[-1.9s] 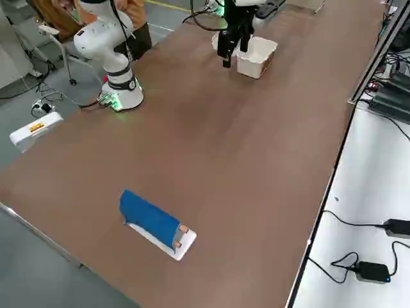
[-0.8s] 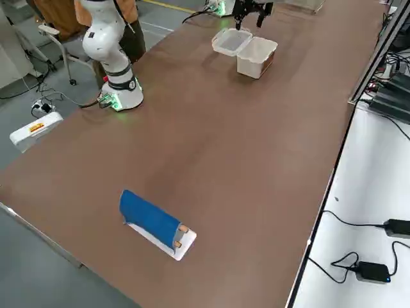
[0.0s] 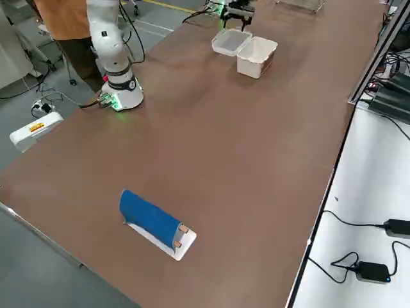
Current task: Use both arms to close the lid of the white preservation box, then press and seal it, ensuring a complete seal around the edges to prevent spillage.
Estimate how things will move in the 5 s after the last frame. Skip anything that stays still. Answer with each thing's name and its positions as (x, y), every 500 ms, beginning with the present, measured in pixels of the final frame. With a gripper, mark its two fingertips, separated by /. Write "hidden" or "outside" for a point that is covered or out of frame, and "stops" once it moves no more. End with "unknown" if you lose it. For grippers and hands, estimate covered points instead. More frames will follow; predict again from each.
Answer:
translucent white box lid: (232, 41) (232, 41) (232, 41) (232, 41) (232, 41) (232, 42) (232, 40) (233, 37) (236, 33) (241, 30) (246, 33)
left gripper: (224, 28)/(242, 31) (221, 30)/(237, 33) (219, 33)/(231, 36) (216, 36)/(226, 38) (217, 37)/(224, 39) (219, 38)/(222, 39) (220, 34)/(223, 35) (222, 26)/(224, 27) (228, 19)/(230, 20) (237, 13)/(240, 14) (246, 15)/(251, 16)

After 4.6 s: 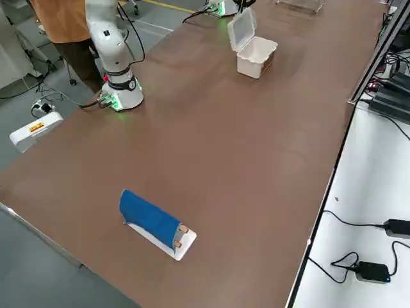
translucent white box lid: (242, 29) (247, 34) (253, 39) (259, 44) stops
left gripper: (239, 12)/(242, 13) (248, 16)/(253, 17) (258, 20)/(264, 21) (267, 24)/(275, 26) (265, 31)/(271, 33) (263, 39)/(266, 40) stops
right gripper: outside outside outside (305, 11)/(307, 12) (293, 17)/(296, 18) (281, 24)/(284, 24) (275, 30)/(277, 30) (272, 34)/(275, 35) (271, 35)/(273, 35) stops

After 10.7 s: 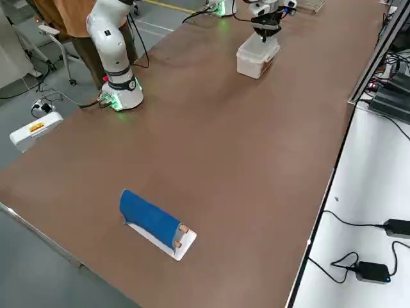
left gripper: (263, 42)/(265, 42) (262, 39)/(264, 40) (261, 36)/(263, 37) (257, 38)/(259, 39) (242, 58)/(244, 59) (238, 66)/(239, 66) (239, 65)/(241, 66) (241, 65)/(243, 65) stops

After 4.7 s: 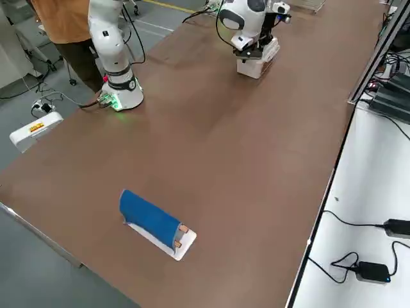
left gripper: (243, 62)/(245, 63) (243, 62)/(245, 63) (243, 63)/(245, 63) (243, 63)/(245, 64) (244, 64)/(246, 65) (248, 59)/(250, 60) (253, 54)/(255, 54) (260, 52)/(262, 53) (270, 56)/(272, 57) (280, 60)/(283, 62) (276, 58)/(279, 59)
right gripper: (262, 42)/(265, 43) (262, 42)/(265, 43) (262, 42)/(265, 43) (262, 42)/(265, 43) (262, 42)/(265, 43) (264, 40)/(266, 41) (266, 37)/(269, 38) stops

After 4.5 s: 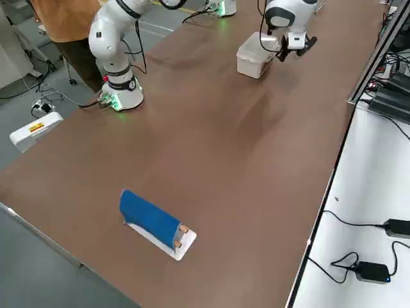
left gripper: (280, 60)/(283, 62) (276, 58)/(279, 59) (273, 55)/(275, 57) (270, 54)/(273, 55) (270, 54)/(273, 55) (271, 54)/(273, 55) (271, 54)/(274, 55) (270, 58)/(272, 59) stops

